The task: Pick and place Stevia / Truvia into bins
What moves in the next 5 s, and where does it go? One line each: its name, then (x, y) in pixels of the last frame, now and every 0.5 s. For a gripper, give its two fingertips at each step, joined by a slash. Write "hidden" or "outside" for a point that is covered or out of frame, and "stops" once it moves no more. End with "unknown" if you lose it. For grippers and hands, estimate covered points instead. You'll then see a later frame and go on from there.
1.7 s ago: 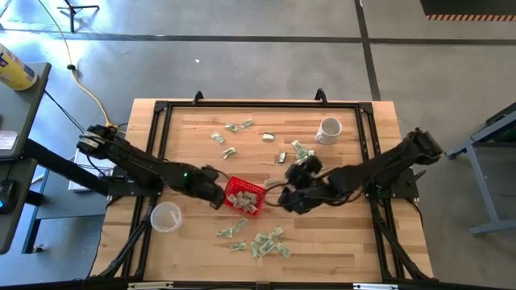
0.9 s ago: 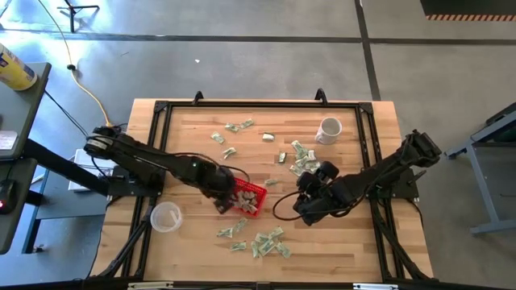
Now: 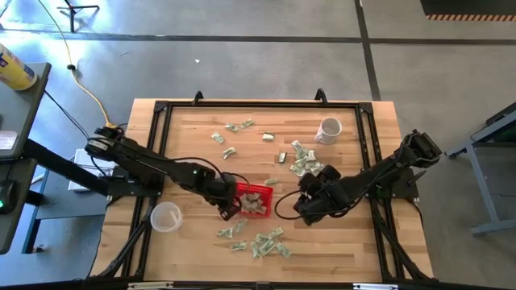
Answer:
robot's left gripper: (227, 201)/(232, 207) (206, 185)/(212, 191) (211, 189)/(221, 196) (215, 193)/(221, 198) (208, 188)/(209, 189) (241, 200)/(242, 201) (219, 179)/(224, 187) (218, 146)/(225, 151) (224, 148)/(230, 158) (228, 151)/(231, 157) (238, 161)/(238, 162)
robot's right gripper: (301, 191)/(311, 179) (302, 190)/(311, 178) (301, 188)/(311, 176) (302, 188)/(311, 176) (302, 188)/(312, 176) (304, 188)/(314, 176) (308, 198)/(318, 186) (307, 192)/(316, 181) (305, 185)/(315, 175) (303, 174)/(313, 164) (302, 177)/(311, 166)

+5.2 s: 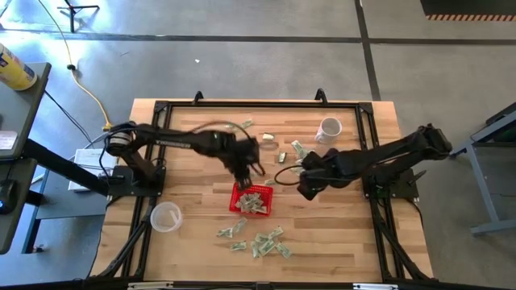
robot's left gripper: (249, 176)/(249, 177) (247, 189)/(251, 197) (246, 188)/(249, 197) (232, 183)/(235, 189) (222, 173)/(225, 178) (222, 168)/(225, 173) (223, 168)/(226, 173) (225, 178)/(228, 183) (216, 166)/(220, 170) (210, 146)/(215, 151) (211, 131)/(213, 136)
robot's right gripper: (306, 179)/(316, 168) (316, 191)/(326, 180) (321, 181)/(324, 167) (321, 178)/(321, 164) (316, 173)/(318, 160) (319, 177)/(321, 167) (309, 175)/(309, 174) (280, 185)/(280, 185) (266, 199)/(266, 197) (266, 182)/(270, 168) (284, 162)/(293, 150)

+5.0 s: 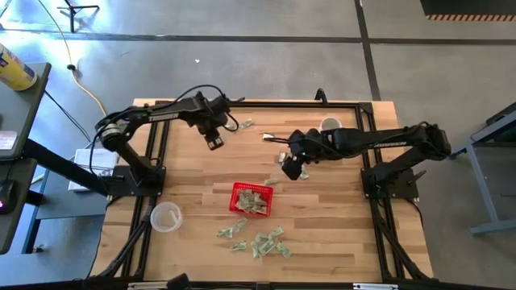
green sweetener packet: hidden (218, 138) hidden hidden hidden hidden hidden hidden hidden (256, 203) (256, 203)
robot's left gripper: (211, 131)/(213, 136) (214, 133)/(214, 139) (222, 135)/(221, 141) (216, 132)/(216, 138) (220, 130)/(218, 143) (220, 137)/(218, 145) (214, 144)/(214, 144) (251, 174)/(251, 174) (258, 192)/(258, 198) (233, 151)/(238, 160) (226, 119)/(230, 129)
robot's right gripper: (284, 162)/(293, 150) (284, 159)/(293, 148) (286, 160)/(296, 149) (286, 157)/(296, 147) (287, 157)/(297, 146) (287, 157)/(297, 146) (288, 158)/(298, 147) (296, 178)/(304, 164) (305, 187)/(314, 173) (306, 180)/(316, 167) (304, 164)/(316, 153)

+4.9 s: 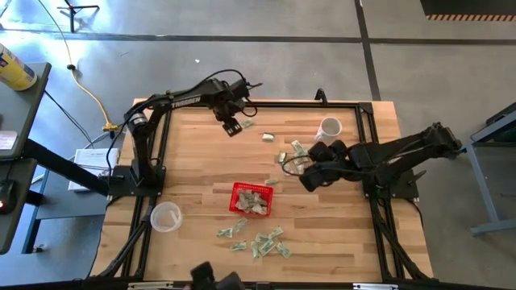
green sweetener packet: hidden hidden (235, 127) hidden hidden hidden hidden (250, 198) stops
robot's left gripper: (225, 120)/(230, 128) (232, 118)/(233, 127) (229, 124)/(229, 132) (232, 128)/(232, 128) (242, 173)/(242, 173) (244, 196)/(245, 203) (230, 200)/(229, 208) (213, 194)/(213, 201) (206, 189)/(206, 197) (205, 189)/(204, 196) (209, 207)/(209, 213)
robot's right gripper: (304, 168)/(316, 157) (305, 155)/(317, 146) (305, 155)/(317, 145) (305, 155)/(317, 145) (305, 160)/(317, 149) (309, 191)/(316, 177) (300, 228)/(305, 215) (285, 255)/(291, 240) (281, 254)/(288, 243) (287, 238)/(287, 238) (255, 201)/(255, 200)

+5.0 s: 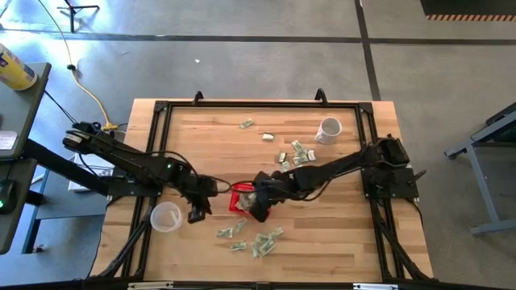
green sweetener packet: (225, 233) (225, 233) (225, 233) (227, 230) hidden (252, 199) stops
green sweetener packet: (276, 233) (276, 233) (276, 233) (276, 233) (276, 233) (276, 233) hidden hidden hidden hidden (258, 197)
robot's left gripper: (209, 207)/(209, 213) (218, 221)/(218, 228) (223, 226)/(224, 239) (221, 223)/(221, 227) (228, 209)/(228, 209) (239, 190)/(240, 198) (213, 203)/(214, 215) (197, 197)/(199, 204) (194, 194)/(196, 201) (207, 208)/(209, 214) (225, 218)/(231, 227)
robot's right gripper: (255, 201)/(255, 200) (264, 210)/(269, 198) (290, 214)/(295, 197) (304, 207)/(309, 191) (311, 196)/(321, 182) (301, 211)/(306, 194) (283, 237)/(281, 220) (278, 243)/(276, 227) (278, 231)/(278, 230) (256, 197)/(258, 193) (276, 201)/(282, 186)

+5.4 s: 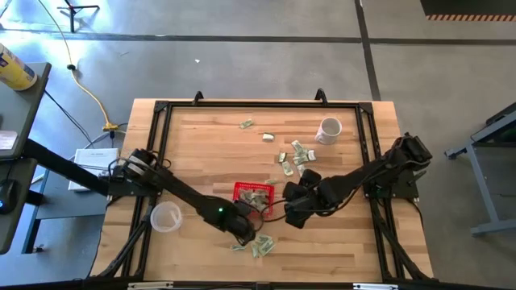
green sweetener packet: (263, 238) (263, 238) (263, 238) (263, 238) (261, 240) (253, 236) (240, 212) (239, 206) stops
green sweetener packet: (267, 247) (267, 247) (267, 247) (267, 247) (266, 248) hidden hidden hidden (254, 223) stops
robot's left gripper: (236, 220)/(244, 229) (218, 213)/(218, 213) (244, 202)/(245, 204) (227, 201)/(230, 216) (205, 223)/(207, 233) (196, 228)/(198, 236) (204, 232)/(206, 239) (214, 231)/(215, 238) (231, 234)/(231, 246) (233, 237)/(233, 252) (232, 240)/(232, 240)
robot's right gripper: (290, 205)/(296, 190) (293, 203)/(300, 189) (289, 215)/(294, 199) (286, 241)/(283, 224) (276, 255)/(269, 240) (262, 238)/(261, 235) (249, 218)/(249, 218) (253, 199)/(254, 189) (279, 213)/(278, 197) (299, 222)/(302, 206) (299, 216)/(303, 201)

